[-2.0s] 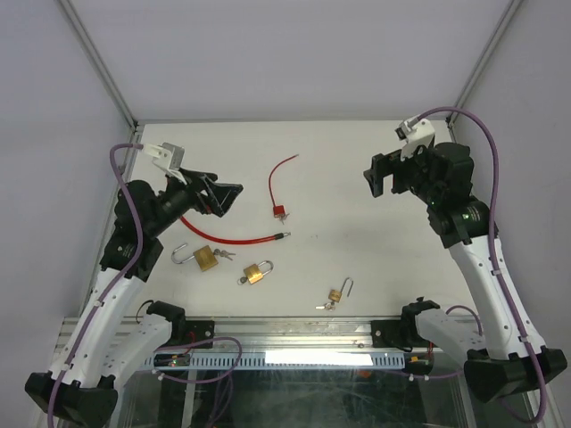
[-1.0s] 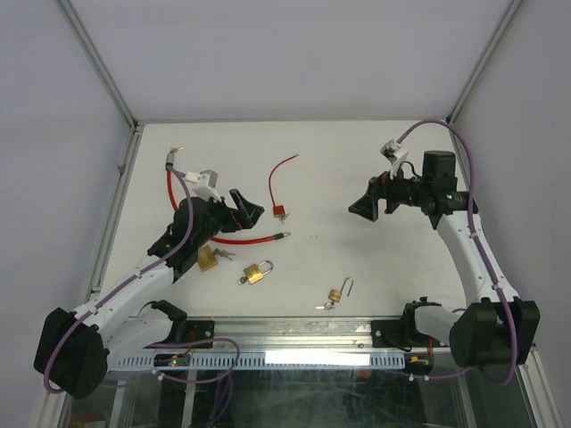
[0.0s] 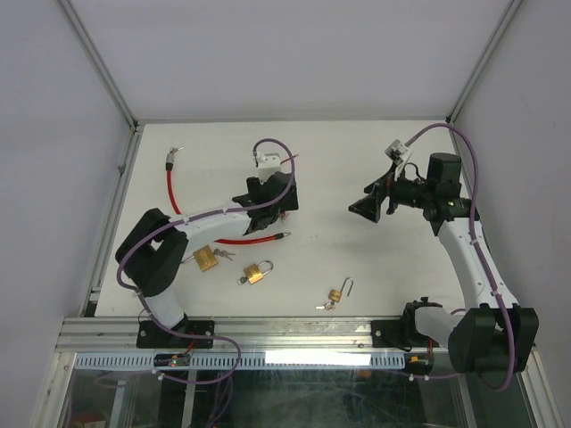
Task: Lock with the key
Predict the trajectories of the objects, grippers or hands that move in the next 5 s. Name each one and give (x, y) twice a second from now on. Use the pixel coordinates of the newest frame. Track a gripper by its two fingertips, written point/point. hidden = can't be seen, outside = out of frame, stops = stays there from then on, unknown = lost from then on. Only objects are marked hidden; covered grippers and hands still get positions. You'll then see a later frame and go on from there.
small red cable padlock with keys: (278, 193) (278, 193) (278, 193) (278, 193) (278, 193) (282, 191) (303, 178) (315, 174) (324, 181) (326, 184) (330, 184)
robot's left gripper: (266, 199)/(290, 197) (268, 203)/(290, 200) (269, 210)/(286, 207) (272, 210)/(285, 207) (273, 210)/(285, 208) (277, 209)/(286, 207) (298, 198)/(305, 194) (314, 195)/(318, 190) (324, 200)/(328, 195) (327, 202)/(331, 197) (331, 203)/(334, 198)
robot's right gripper: (349, 207)/(364, 190) (349, 206)/(364, 188) (349, 207)/(364, 190) (349, 207)/(363, 190) (349, 208)/(363, 191) (346, 212)/(358, 196) (340, 214)/(349, 196) (334, 209)/(343, 195) (329, 207)/(337, 198) (327, 210)/(336, 202) (327, 211)/(336, 203)

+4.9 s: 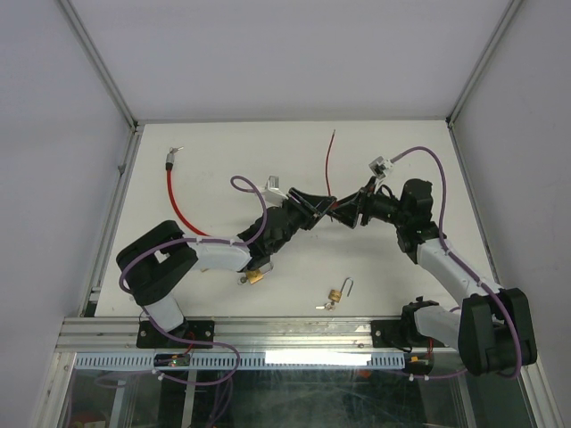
small red cable padlock with keys: (330, 185) (326, 183) (323, 184) (320, 183) (317, 184) (316, 186) (316, 186) (318, 184) (319, 183) (318, 182) (311, 185)
robot's left gripper: (331, 203)/(334, 198) (328, 201)/(332, 196) (326, 202)/(330, 197) (324, 202)/(328, 197) (320, 202)/(323, 197) (318, 205)/(322, 199) (318, 204)/(322, 199) (321, 202)/(324, 197) (323, 201)/(326, 196) stops

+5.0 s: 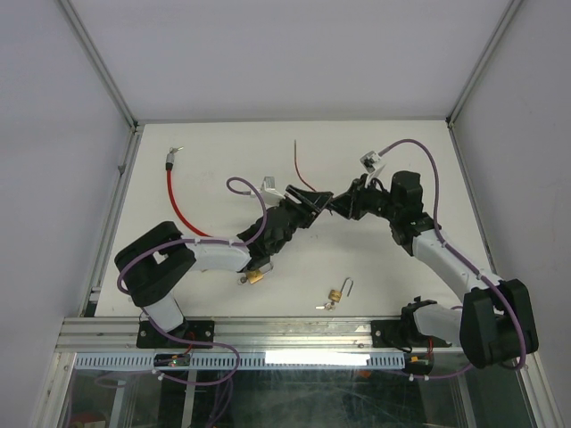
small red cable padlock with keys: (310, 185) (309, 190) (307, 194) (305, 199) (298, 210) (295, 216) (294, 217) (294, 217) (294, 221) (296, 229) (295, 231)
robot's left gripper: (325, 202)/(331, 193) (324, 205)/(331, 195) (309, 205)/(325, 195) (291, 195)/(314, 222) (296, 198)/(307, 231) (311, 199)/(317, 227) (315, 208)/(318, 226) (315, 208)/(319, 227) (316, 213)/(318, 225) (316, 223)/(318, 234) (316, 223)/(319, 234)
robot's right gripper: (326, 203)/(329, 201) (328, 202)/(331, 200) (330, 201)/(332, 199) (327, 207)/(329, 205) (322, 217)/(323, 215) (319, 222)/(319, 219) (318, 223)/(319, 220) (317, 223)/(318, 221) (317, 221)/(319, 218) (328, 220)/(333, 203) (326, 225)/(330, 214)

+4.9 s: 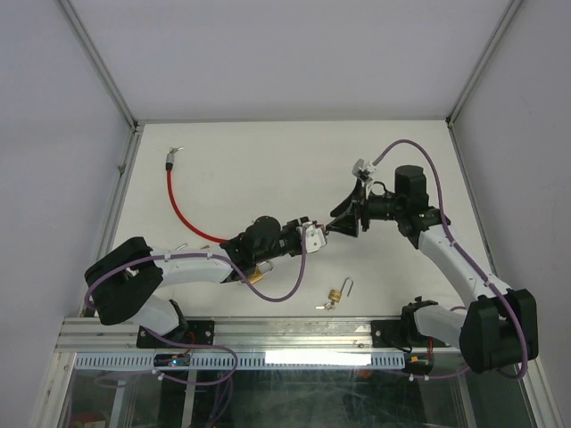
small red cable padlock with keys: (295, 232) (294, 228) (286, 224) (286, 216) (289, 225) (294, 232) (299, 240) stops
robot's left gripper: (316, 224)/(320, 235) (313, 218)/(318, 229) (307, 211)/(311, 222) (307, 206)/(311, 215) (308, 216)/(313, 226) (318, 232)/(321, 244) (323, 232)/(325, 245) stops
robot's right gripper: (326, 226)/(330, 214) (322, 225)/(322, 224) (317, 222)/(317, 222) (316, 222)/(318, 222) (331, 220)/(335, 206) (336, 246)/(334, 228) (332, 246)/(330, 234) (330, 243)/(329, 236) (330, 246)/(329, 237) (330, 245)/(329, 239) (329, 241)/(329, 241)

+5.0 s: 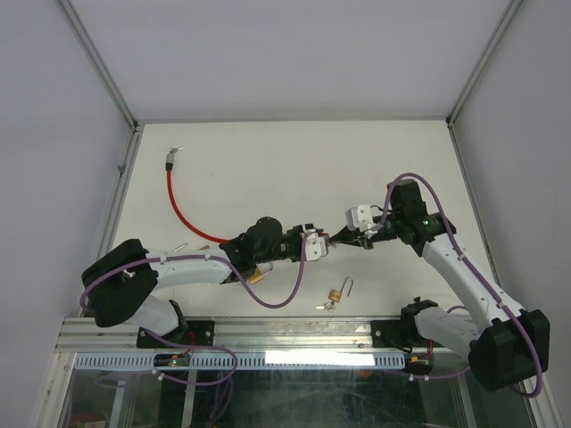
small red cable padlock with keys: (300, 240) (298, 236) (295, 228) (292, 226) (294, 226) (297, 224) (299, 225) (308, 223) (315, 209) (316, 201) (318, 199)
robot's left gripper: (324, 233)/(326, 245) (322, 228)/(325, 239) (312, 215)/(317, 226) (310, 212)/(315, 222) (312, 213)/(318, 224) (319, 210)/(325, 221) (318, 210)/(326, 224) (291, 218)/(310, 245) (274, 234)/(282, 243) (267, 230)/(265, 231) (270, 221)/(271, 213)
robot's right gripper: (329, 241)/(328, 241) (327, 234)/(327, 234) (322, 223)/(322, 222) (327, 224)/(330, 212) (321, 224)/(328, 209) (317, 219)/(322, 212) (319, 218)/(320, 216) (332, 214)/(333, 210) (341, 193)/(342, 189) (345, 186)/(346, 183) (350, 184)/(351, 181)

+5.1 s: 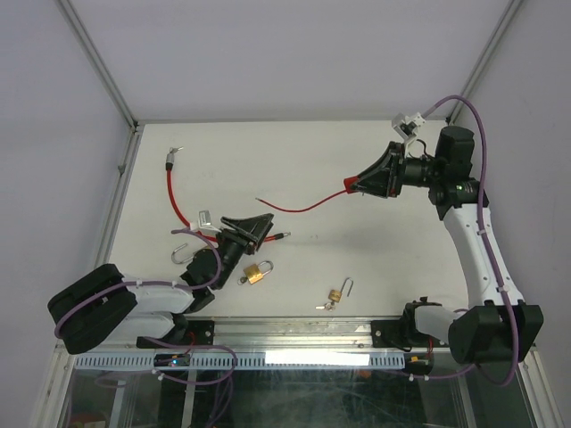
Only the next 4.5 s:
small red cable padlock with keys: (319, 198) (318, 199) (318, 197) (328, 206) (331, 213) (327, 217) (328, 217) (329, 217) (331, 217) (334, 217)
robot's left gripper: (270, 222)/(271, 214) (274, 212)/(274, 206) (276, 200)/(276, 200) (308, 185)/(309, 186) (315, 214)/(316, 215) (314, 209)/(315, 210) (323, 218)/(324, 219) (323, 213)/(323, 213) (325, 211)/(326, 211) (327, 217)/(328, 217)
robot's right gripper: (351, 184)/(351, 181) (350, 185)/(350, 182) (350, 185)/(351, 183) (352, 191)/(353, 188) (345, 200)/(345, 198) (341, 205)/(341, 204) (340, 197)/(340, 197) (335, 197)/(335, 197) (333, 197)/(333, 197) (338, 192)/(339, 193)

